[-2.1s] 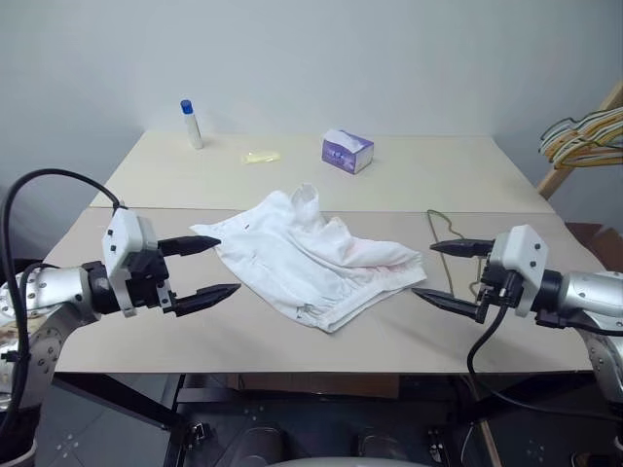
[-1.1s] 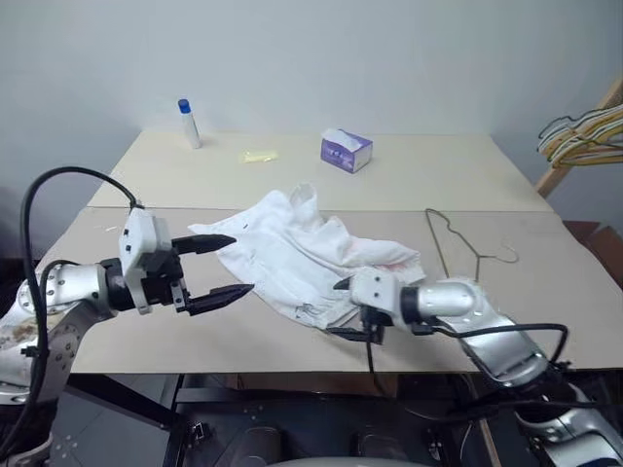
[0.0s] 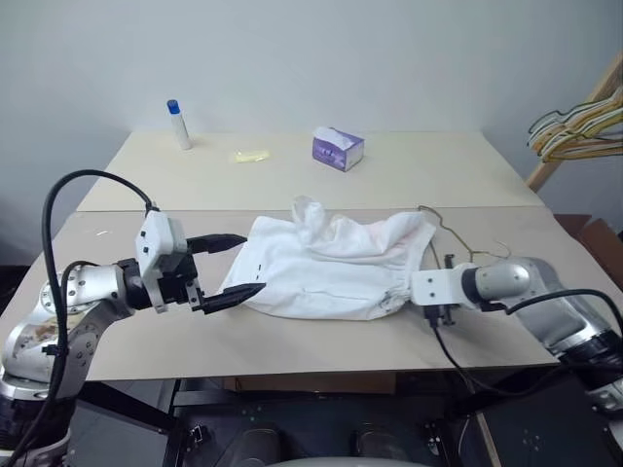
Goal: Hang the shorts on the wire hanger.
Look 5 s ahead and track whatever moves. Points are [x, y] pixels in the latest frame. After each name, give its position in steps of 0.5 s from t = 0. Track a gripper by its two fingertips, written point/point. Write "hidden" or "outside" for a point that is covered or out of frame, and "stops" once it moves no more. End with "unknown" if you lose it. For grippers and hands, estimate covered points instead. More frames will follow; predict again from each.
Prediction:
white shorts: [326, 265] [326, 266] [327, 265] [327, 264] [324, 262] [320, 270] [312, 272] [310, 117] [318, 129] [305, 239] [300, 279]
olive green wire hanger: [456, 253] [456, 253] [456, 253] [456, 253] [450, 251] [446, 250] [447, 251] [452, 249] [443, 247] [428, 245] [437, 247]
left gripper: [247, 239]/[267, 284] [247, 251]/[263, 298] [240, 269]/[247, 315] [231, 284]/[229, 329] [231, 284]/[230, 306] [227, 296]/[227, 300] [207, 286]/[207, 291] [214, 49]/[214, 55] [230, 100]/[232, 107] [229, 294]/[229, 301] [230, 359]/[228, 374]
right gripper: [406, 288]/[406, 294] [388, 283]/[386, 315] [390, 287]/[389, 306] [392, 291]/[392, 296] [393, 289]/[393, 294] [398, 293]/[398, 298] [407, 265]/[407, 272] [396, 77]/[395, 83] [416, 118]/[415, 124] [387, 240]/[387, 245] [393, 297]/[394, 308]

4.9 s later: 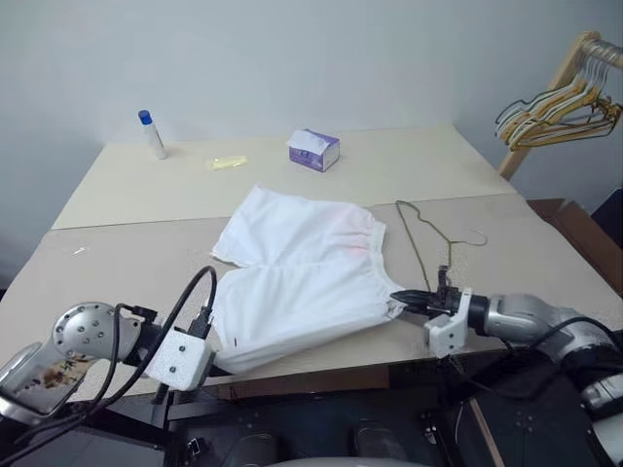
white shorts: [299, 276] [305, 290] [305, 299] [302, 300] [300, 302] [297, 303] [289, 306] [287, 307] [286, 307] [299, 301] [305, 299]
olive green wire hanger: [436, 246] [441, 248] [444, 249] [430, 223] [417, 197] [386, 187] [355, 199] [350, 197] [342, 212] [351, 227] [355, 240]
left gripper: [232, 367]/[232, 373] [223, 327]/[214, 380] [236, 221]/[246, 275] [257, 202]/[272, 252] [279, 183]/[299, 229] [287, 148]/[311, 186] [305, 217]/[311, 254] [301, 242]/[303, 247] [291, 248]/[292, 253] [293, 256]/[295, 261] [295, 259]/[296, 264]
right gripper: [389, 295]/[390, 300] [407, 308]/[411, 343] [477, 277]/[455, 312] [466, 254]/[452, 278] [455, 232]/[449, 243] [437, 213]/[436, 218] [412, 211]/[411, 216] [410, 207]/[409, 212] [416, 217]/[405, 257] [401, 242]/[393, 271] [392, 267]/[390, 272]

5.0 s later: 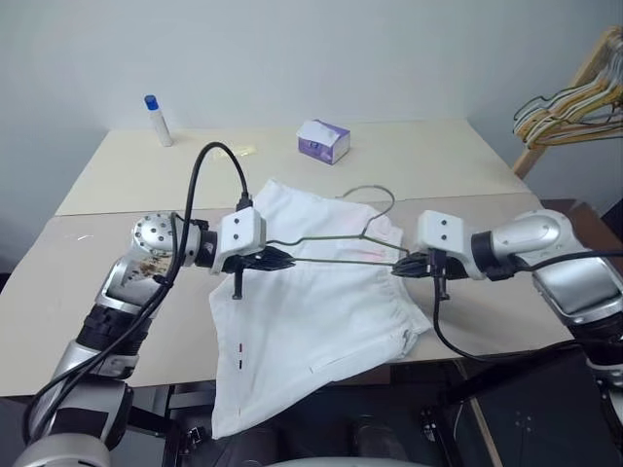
white shorts: [305, 299] [305, 299] [305, 299] [305, 299] [305, 299] [307, 298] [308, 297] [311, 296] [314, 294] [313, 293] [289, 311]
olive green wire hanger: [355, 240] [392, 238] [465, 272] [467, 272] [482, 273] [461, 272] [440, 266] [425, 255] [415, 240] [407, 224] [350, 238]
left gripper: [295, 259]/[296, 264] [278, 196]/[287, 235] [275, 210]/[283, 260] [268, 213]/[278, 262] [264, 215]/[275, 264] [268, 219]/[279, 268] [275, 226]/[283, 276] [273, 229]/[282, 280] [271, 220]/[281, 272] [273, 194]/[282, 246] [298, 197]/[294, 248]
right gripper: [392, 267]/[390, 272] [425, 285]/[423, 290] [458, 338]/[458, 341] [456, 333]/[456, 337] [469, 334]/[469, 338] [457, 337]/[458, 341] [445, 330]/[446, 334] [440, 314]/[441, 318] [431, 295]/[433, 299] [442, 268]/[441, 272] [401, 266]/[400, 270]

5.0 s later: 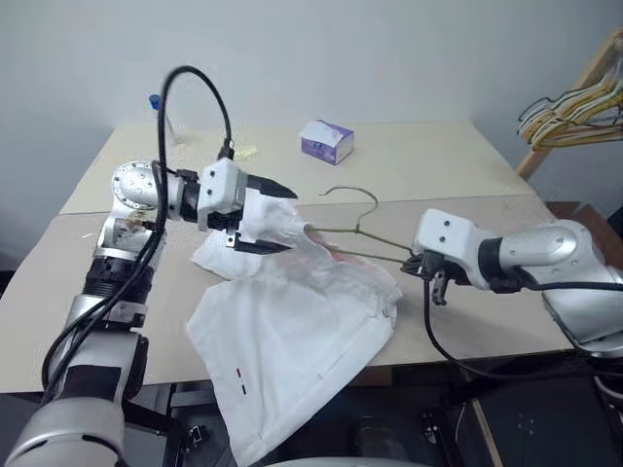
white shorts: [289, 311] [281, 317] [277, 317] [274, 312] [270, 314] [285, 313] [301, 312] [306, 306] [318, 298] [328, 289] [334, 292]
olive green wire hanger: [350, 238] [348, 236] [346, 231] [326, 199] [328, 194] [318, 214] [309, 233] [308, 240] [312, 231] [321, 213] [329, 217]
left gripper: [298, 197]/[294, 248] [289, 227]/[292, 255] [289, 244]/[291, 249] [273, 237]/[274, 242] [275, 234]/[277, 238] [266, 248]/[268, 252] [257, 261]/[259, 265] [255, 262]/[256, 266] [262, 255]/[263, 259] [268, 245]/[269, 248] [271, 246]/[273, 251]
right gripper: [401, 266]/[400, 270] [399, 271]/[397, 276] [398, 269]/[391, 283] [440, 280]/[417, 309] [344, 312]/[340, 316] [367, 294]/[364, 298] [390, 276]/[389, 280] [387, 270]/[387, 274] [373, 284]/[372, 288] [389, 249]/[374, 278] [393, 235]/[383, 257]

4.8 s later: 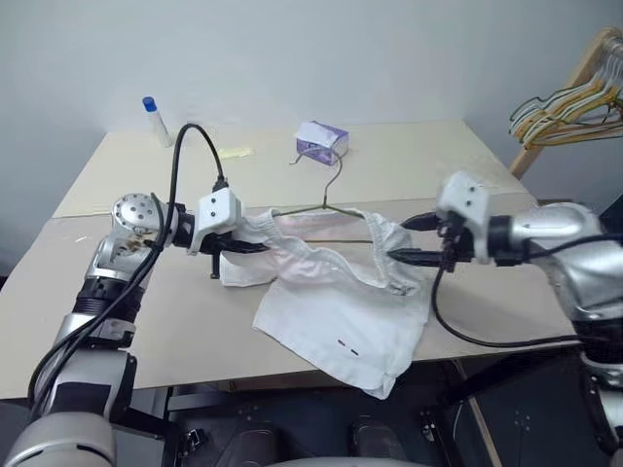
white shorts: [332, 290] [338, 295] [358, 295] [397, 288] [521, 272] [568, 290] [590, 299] [594, 304] [590, 313] [580, 327] [579, 344]
olive green wire hanger: [323, 214] [337, 222] [381, 223] [469, 219] [615, 214] hidden hidden hidden hidden hidden hidden
left gripper: [269, 245]/[271, 249] [276, 248]/[277, 253] [278, 192]/[289, 212] [288, 112]/[311, 151] [311, 95]/[333, 128] [310, 103]/[332, 137] [308, 106]/[331, 141] [311, 108]/[332, 145] [306, 116]/[329, 154] [295, 128]/[320, 167] [274, 150]/[301, 191]
right gripper: [400, 225]/[386, 254] [383, 250]/[377, 262] [401, 270]/[399, 275] [456, 282]/[456, 287] [554, 258]/[553, 263] outside outside outside outside outside [487, 106]/[438, 137]

